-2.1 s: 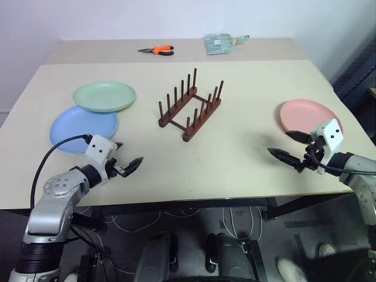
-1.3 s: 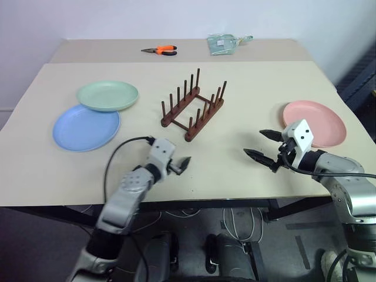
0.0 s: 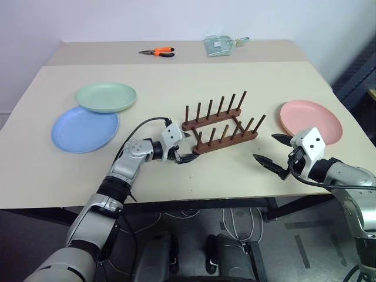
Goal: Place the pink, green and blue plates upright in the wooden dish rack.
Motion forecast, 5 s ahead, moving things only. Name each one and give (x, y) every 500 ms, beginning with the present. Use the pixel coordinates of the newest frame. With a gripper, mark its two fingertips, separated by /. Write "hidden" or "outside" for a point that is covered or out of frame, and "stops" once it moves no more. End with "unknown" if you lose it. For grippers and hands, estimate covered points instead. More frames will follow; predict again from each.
wooden dish rack: (221, 126) (220, 120) (220, 114) (218, 110) (219, 110) stops
pink plate: (311, 122) (309, 122) (311, 122) (310, 120) (309, 102) (290, 39) (261, 62) (258, 83) (256, 87) stops
green plate: (106, 97) (105, 98) (106, 98) (104, 99) (105, 98) (108, 97) (108, 97) (108, 97) (108, 97) (113, 89) (136, 63)
left gripper: (190, 135)/(199, 155) (188, 144)/(195, 153) (195, 141)/(202, 150) (194, 140)/(200, 150) (199, 141)/(205, 153) (187, 139)/(193, 150) (185, 138)/(192, 149) (167, 128)/(176, 136) (102, 92)/(109, 85) (105, 100)/(108, 93) (109, 75)/(114, 70)
right gripper: (271, 135)/(253, 154) (254, 138)/(247, 145) (267, 131)/(258, 138) (296, 129)/(283, 136) (293, 108)/(291, 113) (288, 32)/(288, 35) (266, 45)/(265, 47) (272, 44)/(264, 50) (294, 17)/(264, 42) (225, 78)/(209, 113) (217, 87)/(204, 119)

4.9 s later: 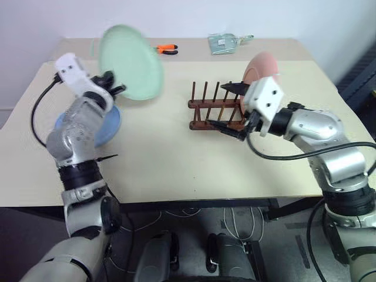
wooden dish rack: (222, 110) (220, 110) (218, 110) (216, 109) (216, 109) (216, 109) (213, 110) stops
pink plate: (259, 87) (256, 87) (253, 86) (250, 85) (250, 85) (250, 85) (247, 88) stops
green plate: (131, 62) (154, 64) (177, 66) (223, 38) (225, 65) (224, 80) (220, 86) stops
blue plate: (88, 127) (85, 127) (82, 128) (80, 128) (80, 128) (80, 128) (78, 129) (100, 106) (135, 69) (150, 62) (153, 65)
left gripper: (108, 76)/(112, 72) (112, 68)/(123, 59) (116, 59)/(134, 46) (145, 132)/(158, 141) (150, 135)/(163, 143) (130, 118)/(153, 125) (63, 124)/(76, 118) (68, 108)/(74, 101) (97, 75)/(100, 70) (81, 56)/(90, 46) (32, 40)/(52, 19)
right gripper: (220, 86)/(206, 120) (202, 92)/(195, 111) (184, 98)/(184, 102) (220, 49)/(219, 51) (222, 68)/(220, 70) (234, 65)/(220, 76) (238, 37)/(213, 70) (209, 46)/(192, 87) (177, 82)/(170, 119) (159, 90)/(158, 114) (154, 93)/(156, 99)

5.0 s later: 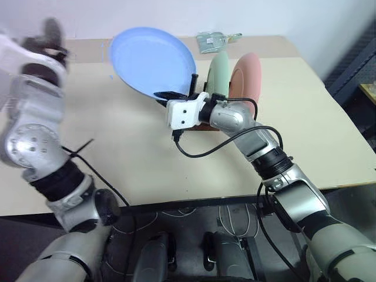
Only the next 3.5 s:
wooden dish rack: (212, 110) (212, 110) (212, 110) (213, 110) (219, 111) (227, 114) (221, 111) (224, 112)
pink plate: (245, 89) (246, 89) (246, 89) (248, 87) (257, 88) (268, 92) (258, 88) (261, 89)
green plate: (218, 88) (219, 88) (219, 88) (221, 87) (229, 88) (239, 91) (230, 88) (234, 88)
blue plate: (153, 65) (173, 36) (193, 68) (196, 75) (201, 88) (212, 90) (202, 88) (206, 89)
left gripper: (32, 40)/(52, 19) (96, 113)/(112, 112) (109, 114)/(128, 115) (116, 118)/(137, 121) (125, 127)/(151, 136) (129, 137)/(152, 150) (130, 141)/(151, 154) (131, 140)/(152, 154)
right gripper: (154, 93)/(156, 99) (168, 36)/(166, 38) (189, 55)/(187, 57) (202, 49)/(192, 54) (228, 53)/(211, 66) (285, 115)/(270, 128) (290, 128)/(278, 138) (284, 126)/(273, 137)

